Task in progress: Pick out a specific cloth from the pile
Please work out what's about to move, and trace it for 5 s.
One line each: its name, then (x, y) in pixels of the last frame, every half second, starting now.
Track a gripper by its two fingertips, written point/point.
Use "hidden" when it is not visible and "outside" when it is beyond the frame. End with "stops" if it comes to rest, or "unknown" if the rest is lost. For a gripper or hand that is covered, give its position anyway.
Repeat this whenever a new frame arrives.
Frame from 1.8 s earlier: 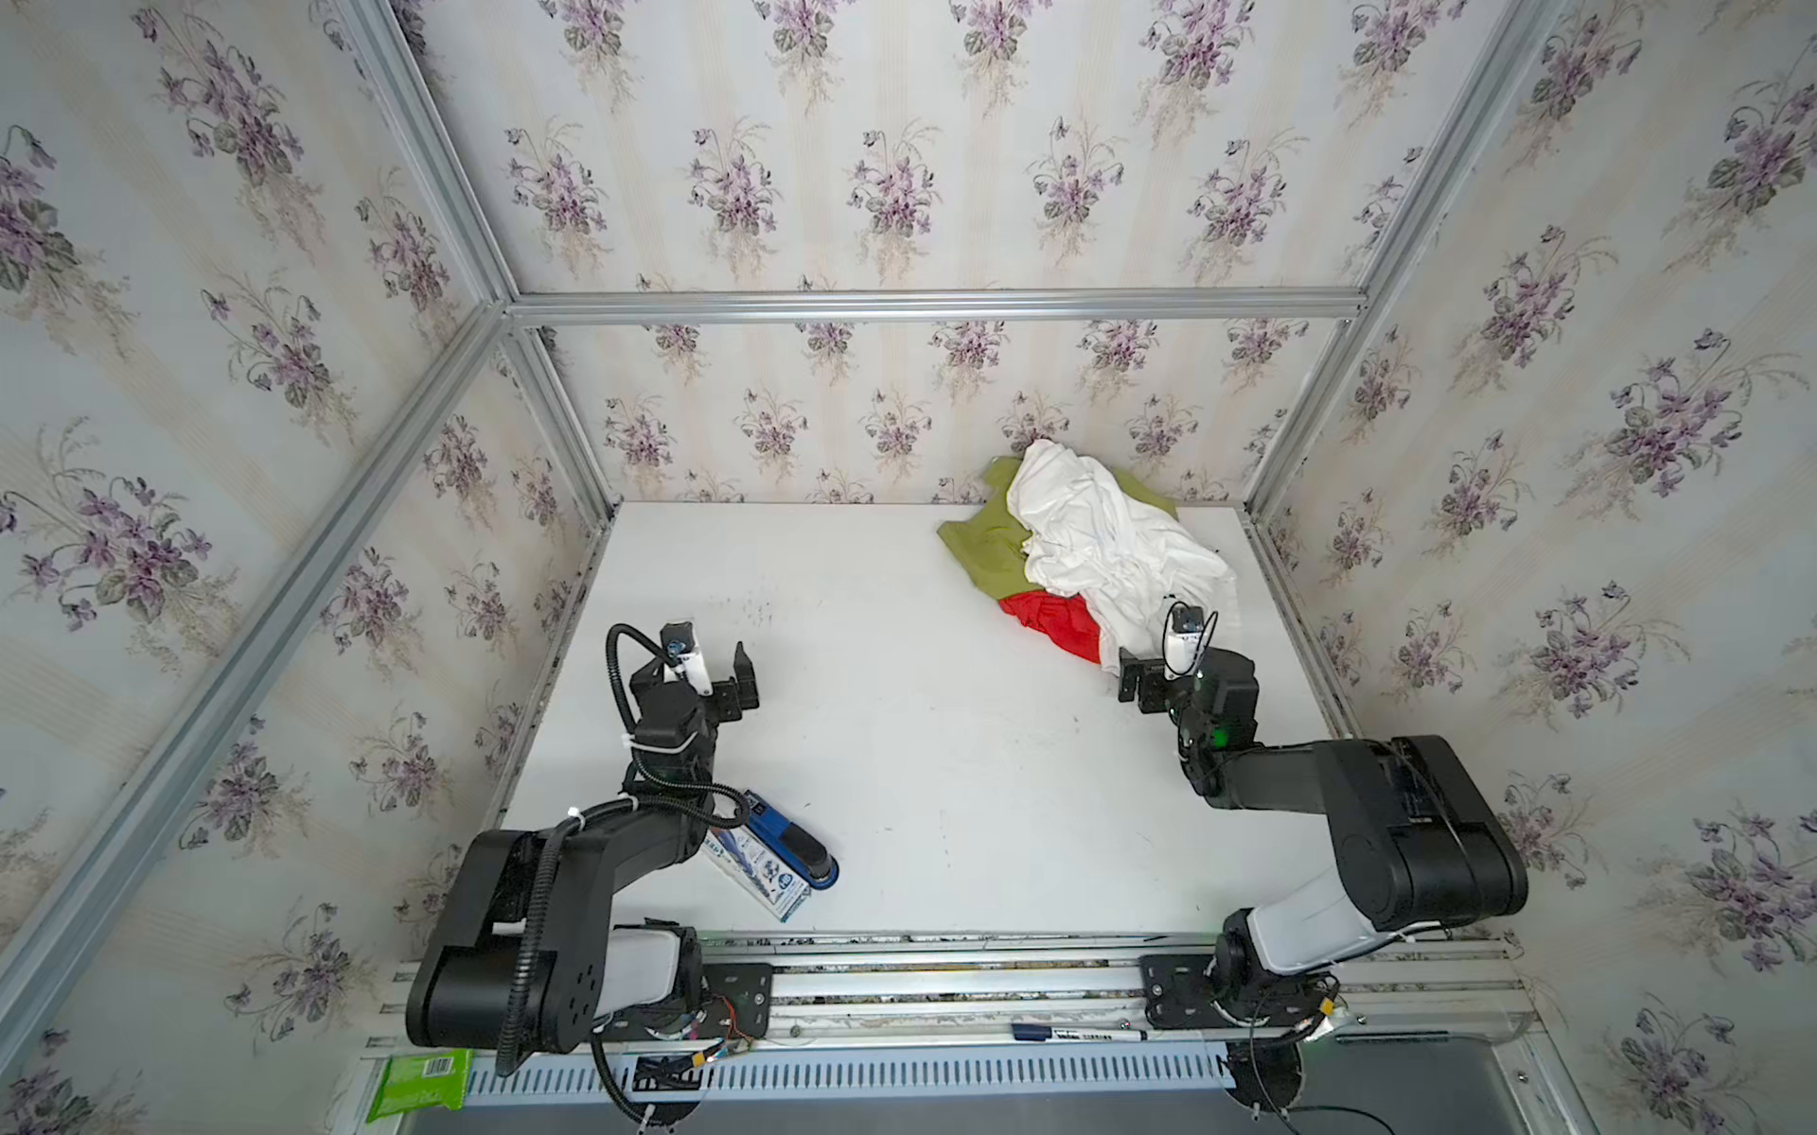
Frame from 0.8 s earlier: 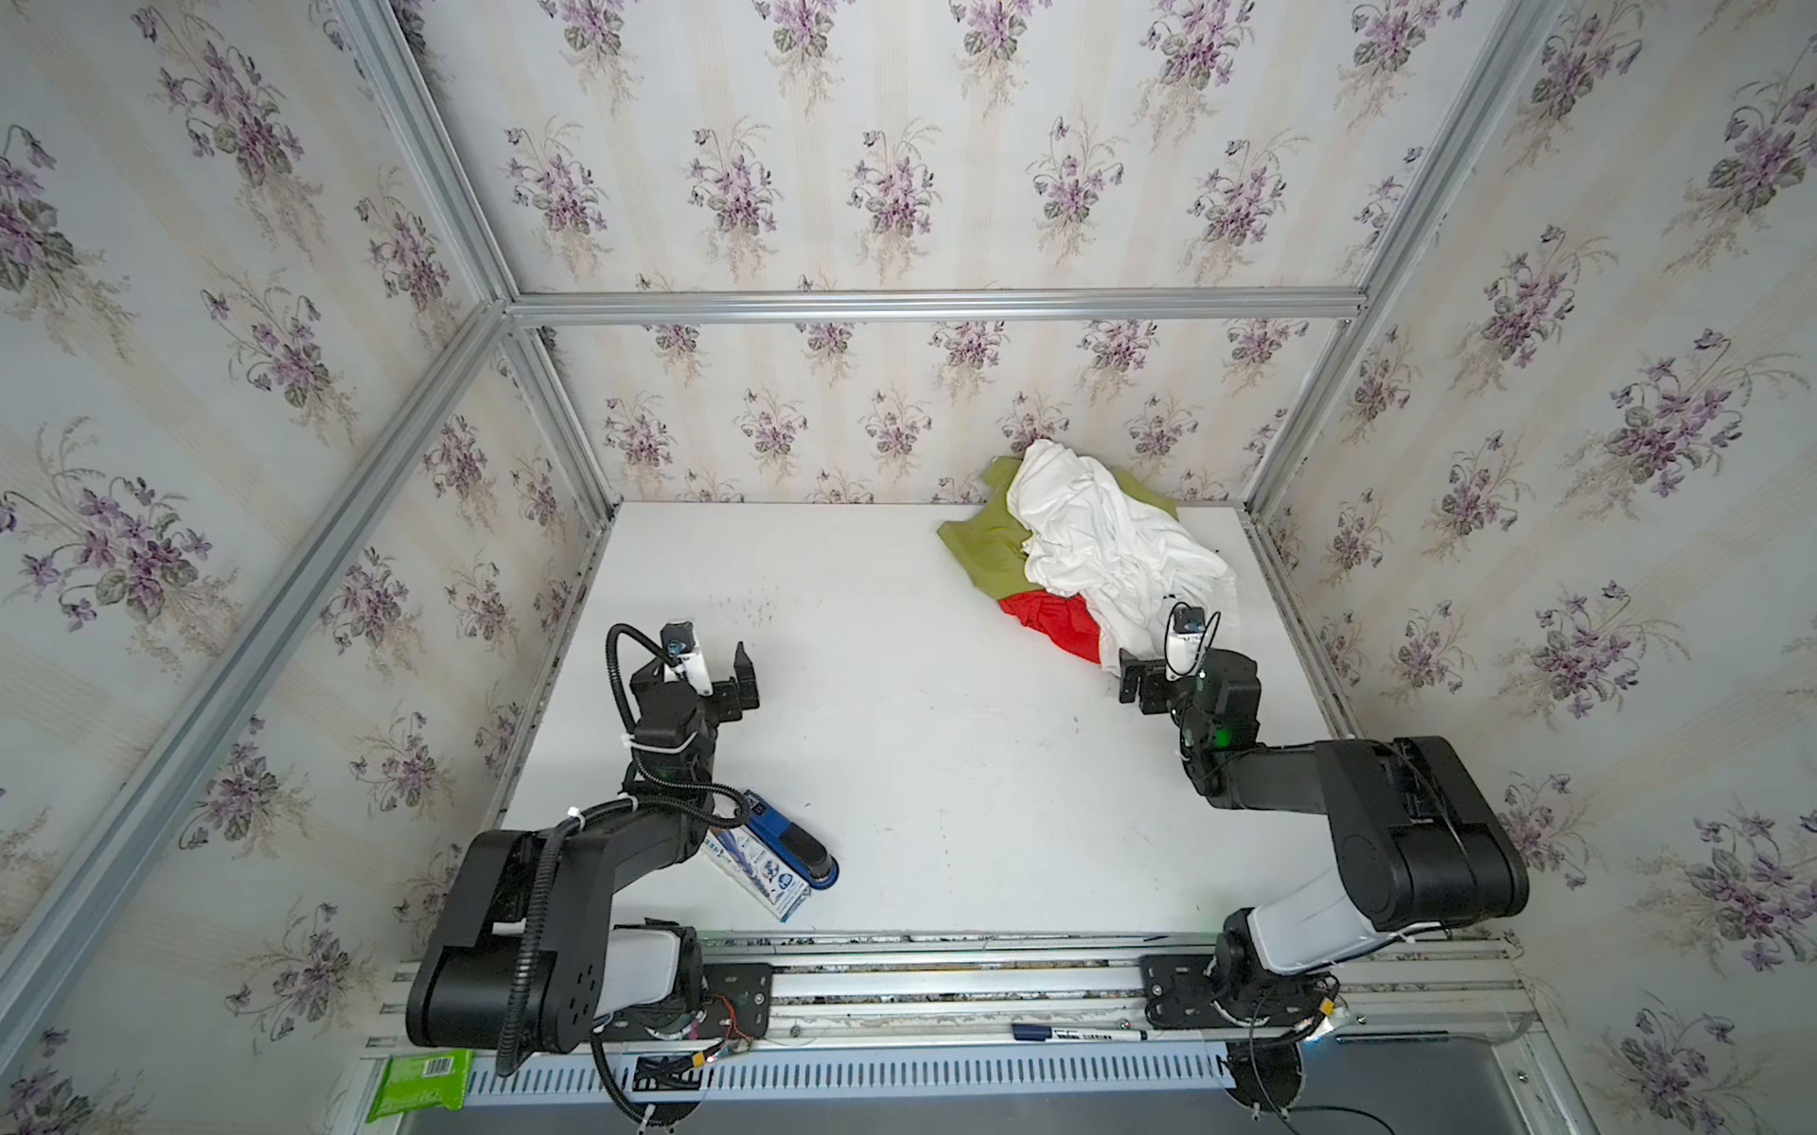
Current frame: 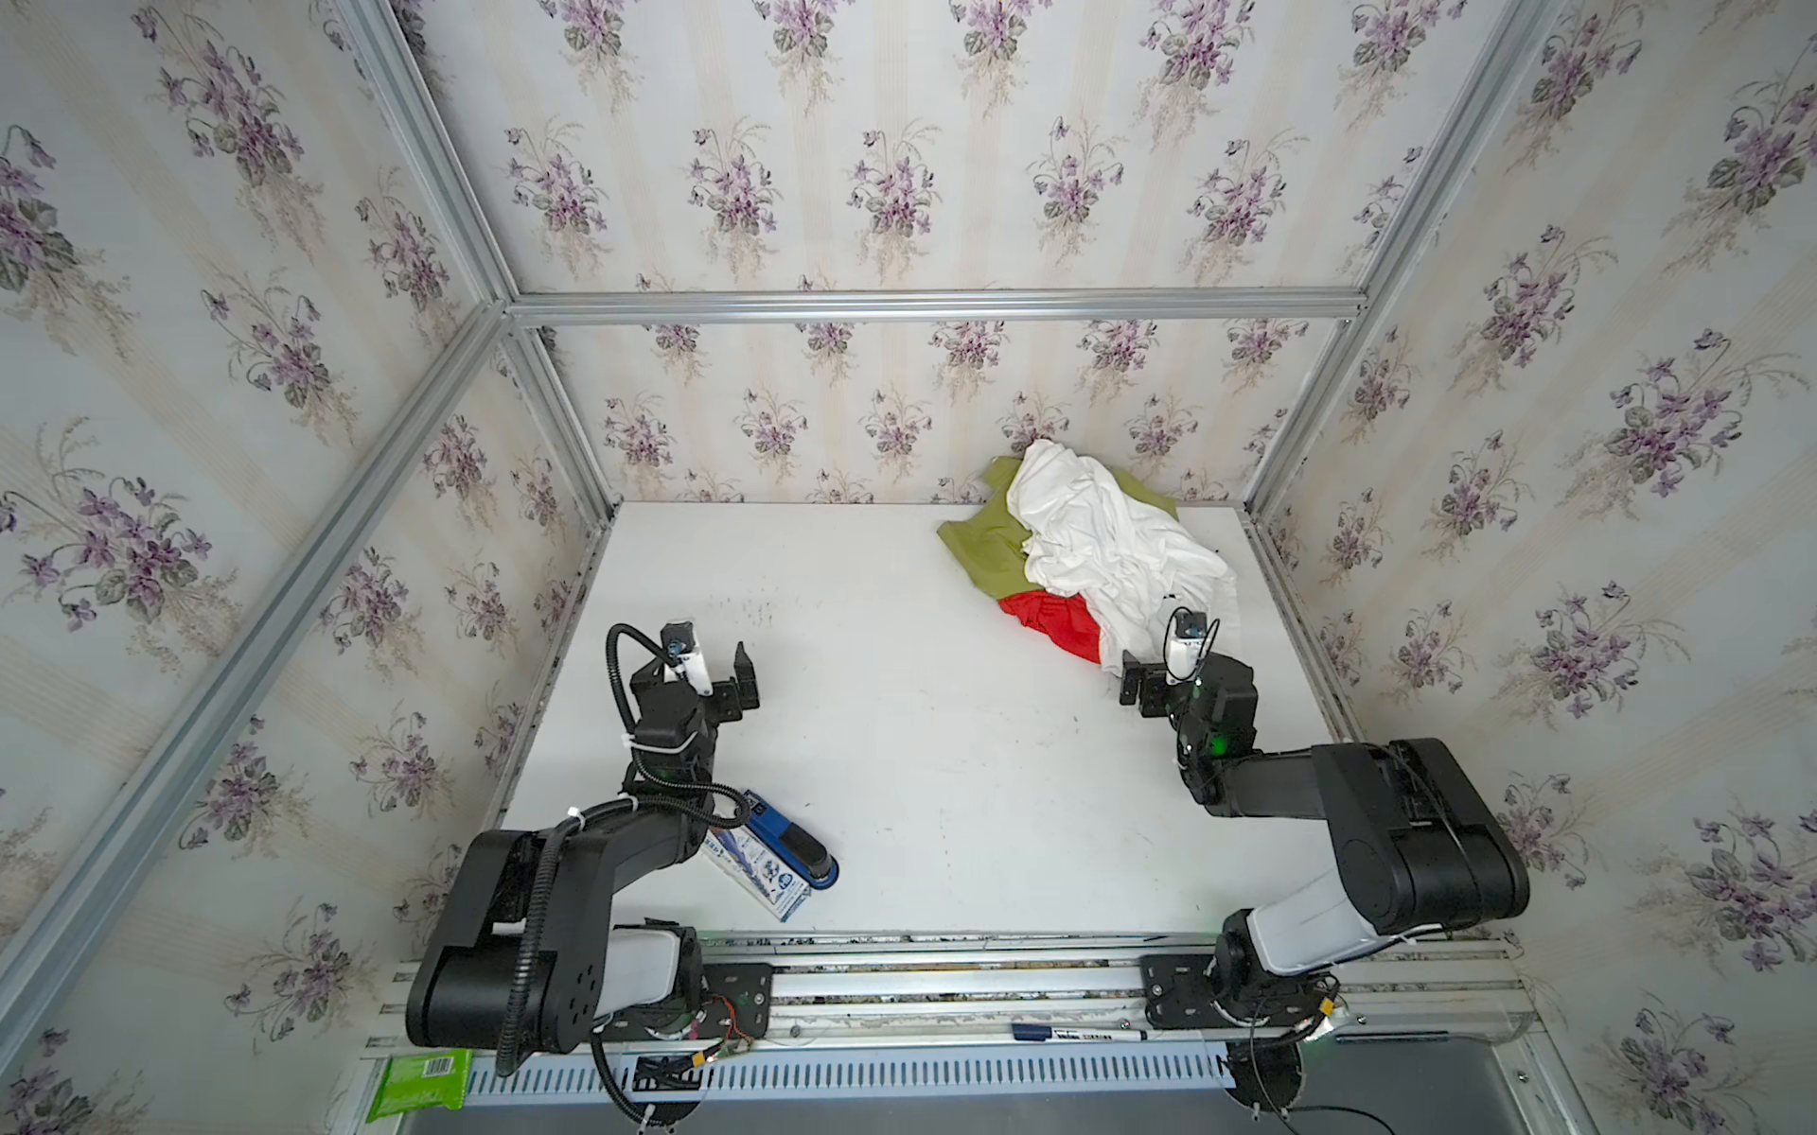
left gripper: (741, 641)/(676, 641) (739, 609)/(672, 613) (774, 589)/(712, 588) (857, 598)/(811, 583) (911, 617)/(881, 595) (926, 621)/(899, 596) (938, 623)/(912, 596) (944, 626)/(919, 596) stops
right gripper: (1124, 653)/(1192, 653) (1119, 637)/(1187, 635) (1109, 620)/(1173, 615) (1083, 615)/(1131, 600) (1046, 624)/(1076, 599) (1028, 622)/(1051, 597) (1017, 621)/(1033, 596) (1010, 620)/(1021, 599) (1010, 615)/(1015, 605) (1018, 599)/(1020, 594) (1031, 577)/(1033, 571)

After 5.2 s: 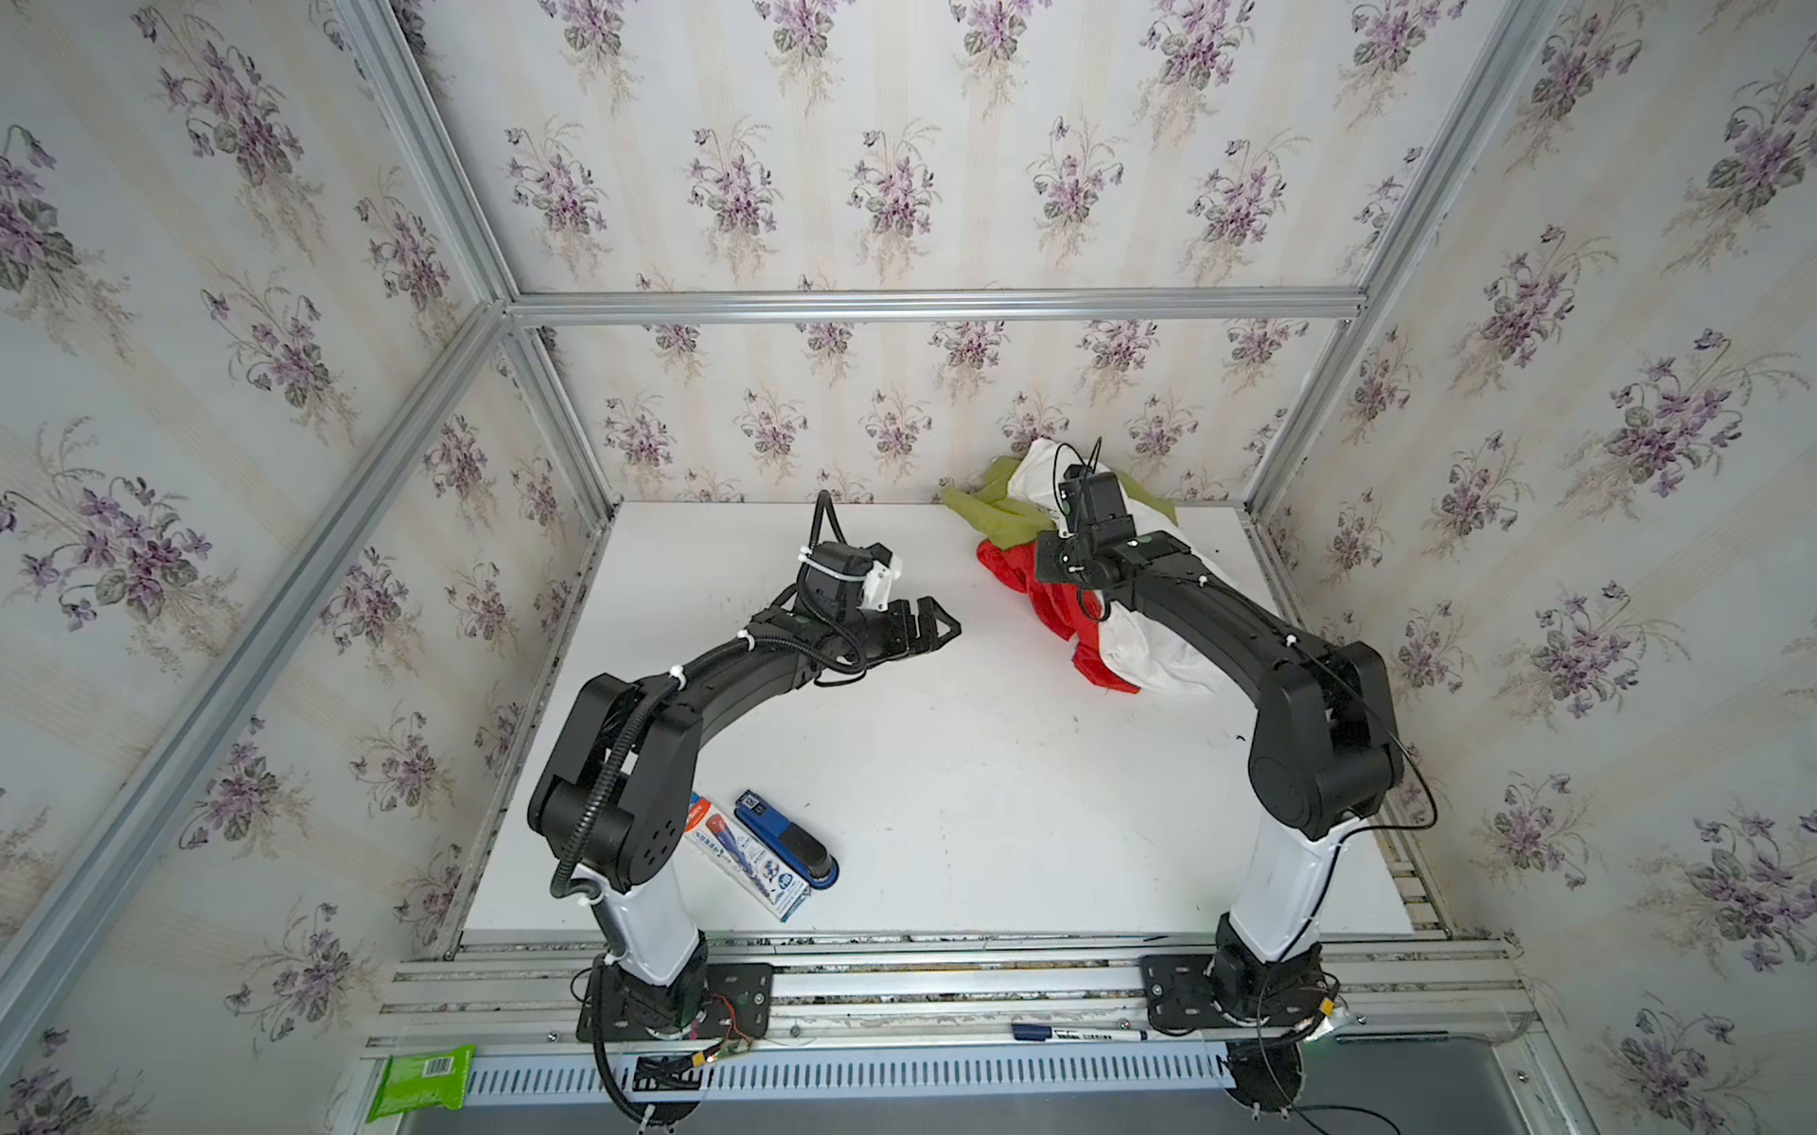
red cloth: (1059, 599) (1048, 600) (1036, 616) (1033, 619) (1033, 622) (1030, 624) (1027, 627) (1024, 621) (1022, 605) (1018, 588) (982, 573)
left gripper: (960, 627)/(934, 599) (973, 618)/(948, 590) (1011, 599)/(992, 575) (1044, 578)/(1031, 558) (1041, 573)/(1030, 557) (1031, 573)/(1028, 565) (1031, 571)/(1028, 566) (1040, 543)/(1037, 538) (1049, 511)/(1046, 506) (1044, 487)/(1041, 479) (1017, 466)/(1014, 460)
right gripper: (1036, 567)/(1039, 562) (1046, 556)/(1049, 550) (1052, 567)/(1055, 562) (1044, 568)/(1047, 562) (1042, 571)/(1045, 564) (1043, 573)/(1048, 561) (1064, 567)/(1061, 550) (1092, 564)/(1087, 542) (1109, 562)/(1099, 535) (1117, 564)/(1106, 538) (1121, 571)/(1109, 546)

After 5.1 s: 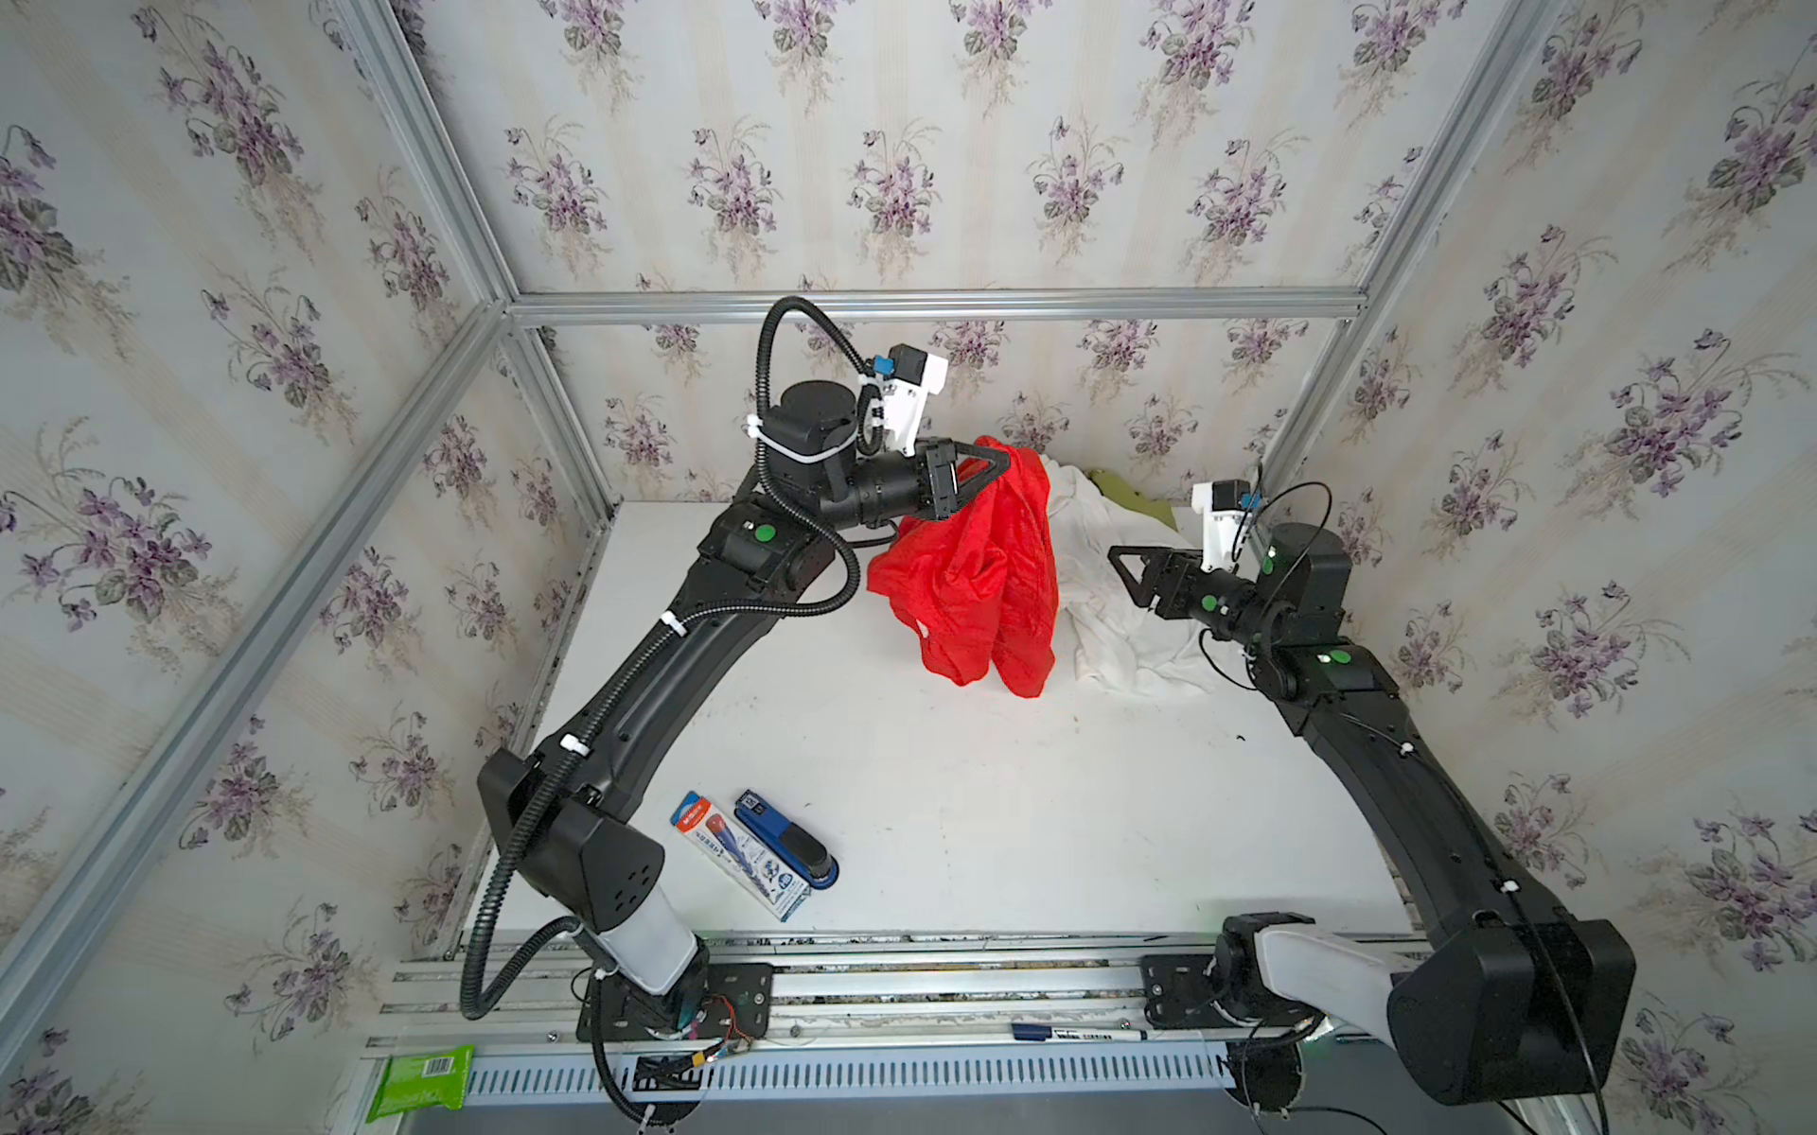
red cloth: (974, 570) (948, 585) (852, 582) (864, 620) (824, 643) (847, 665) (884, 684) (889, 699) stops
left gripper: (1011, 463)/(1008, 457) (943, 468)/(940, 463) (877, 485)/(875, 480) (856, 519)/(853, 513) (832, 545)/(829, 540) (856, 575)/(853, 570) (912, 605)/(910, 600) (924, 652)/(922, 646) (911, 689)/(908, 681) (923, 713)/(918, 695) (926, 686)/(898, 659)
right gripper: (1121, 573)/(1110, 548) (1093, 607)/(1076, 579) (1048, 633)/(1025, 604) (1008, 665)/(985, 637) (994, 687)/(971, 658) (986, 712)/(964, 684) (992, 721)/(970, 695) (996, 721)/(976, 696) (994, 725)/(974, 700) (994, 731)/(974, 708) (1011, 695)/(1030, 682)

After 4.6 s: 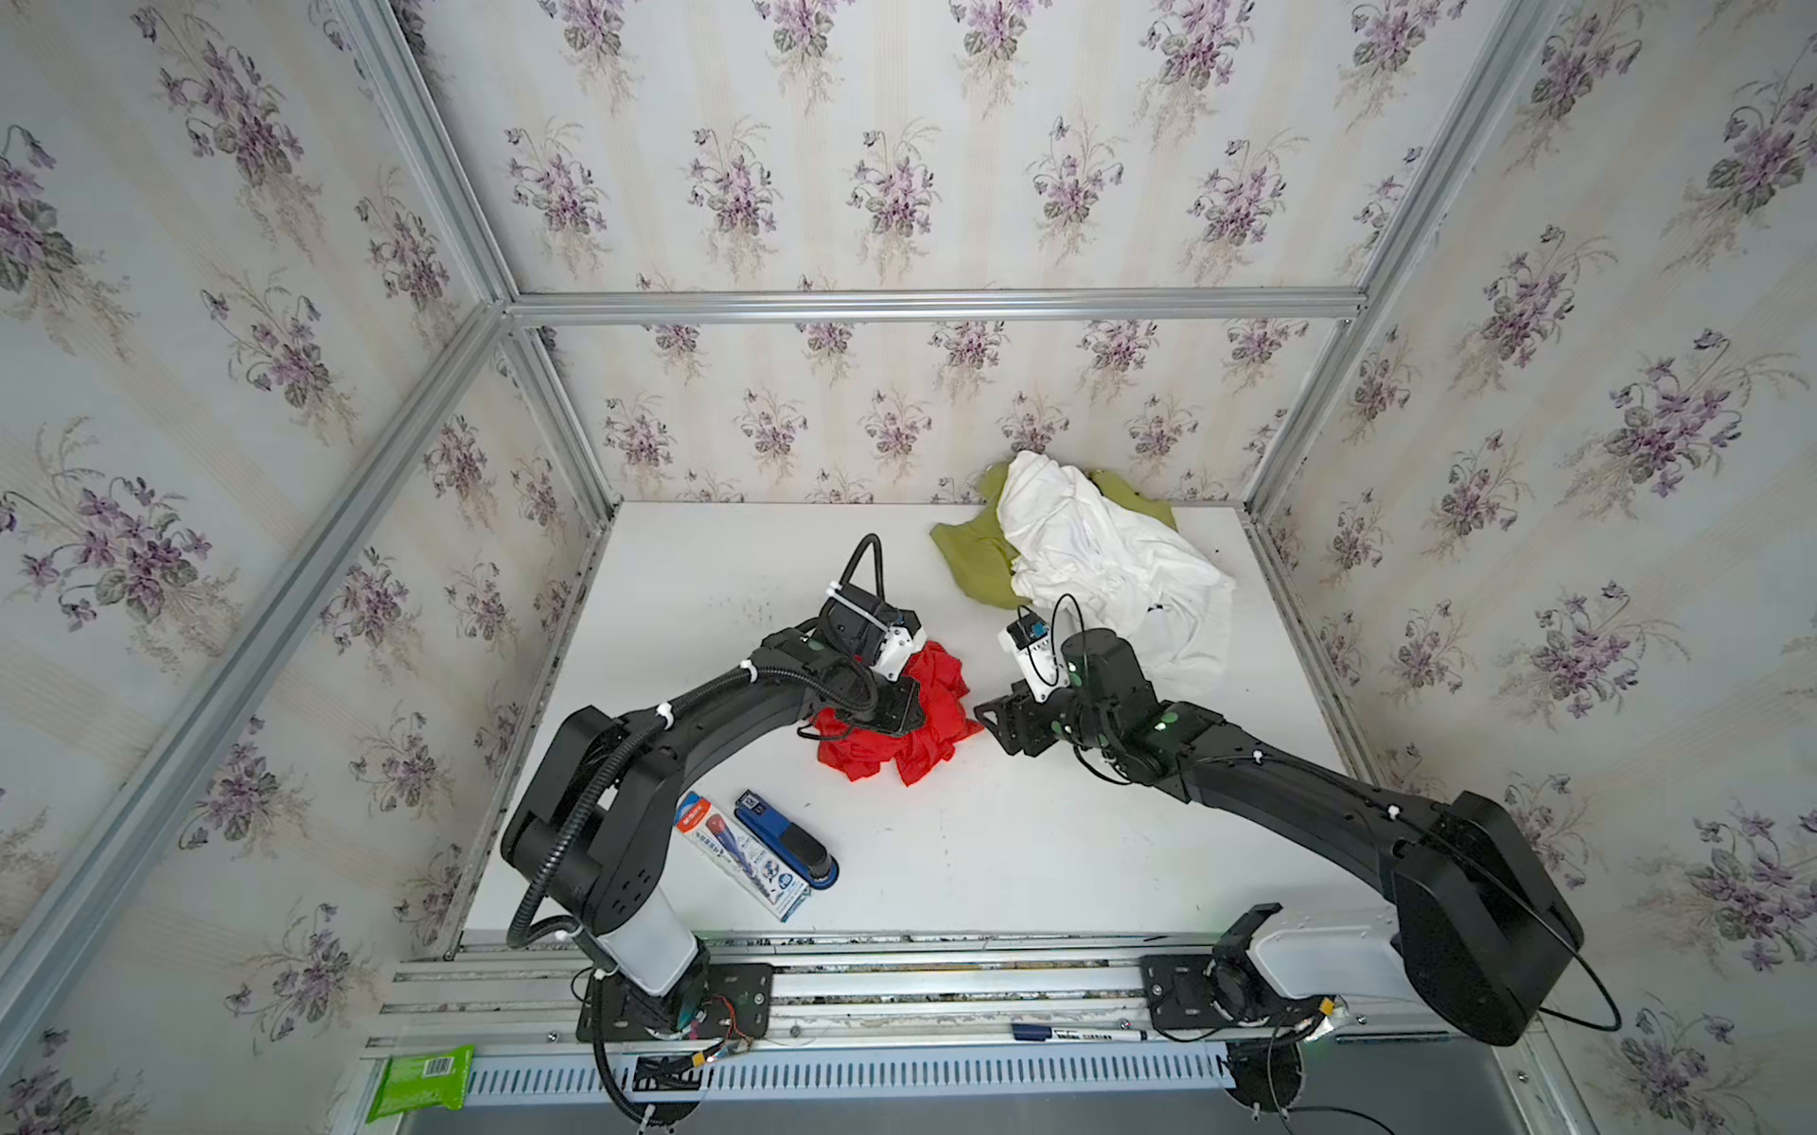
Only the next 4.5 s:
left gripper: (926, 718)/(920, 698) (926, 677)/(892, 649) (826, 643)/(775, 626) (743, 639)/(682, 640) (743, 640)/(681, 641) (757, 635)/(694, 633) (761, 633)/(698, 633) (761, 645)/(696, 645) stops
right gripper: (994, 732)/(974, 709) (1015, 685)/(1044, 675) (1077, 675)/(1144, 662) (1123, 664)/(1201, 654) (1131, 648)/(1205, 645) (1132, 642)/(1202, 642) stops

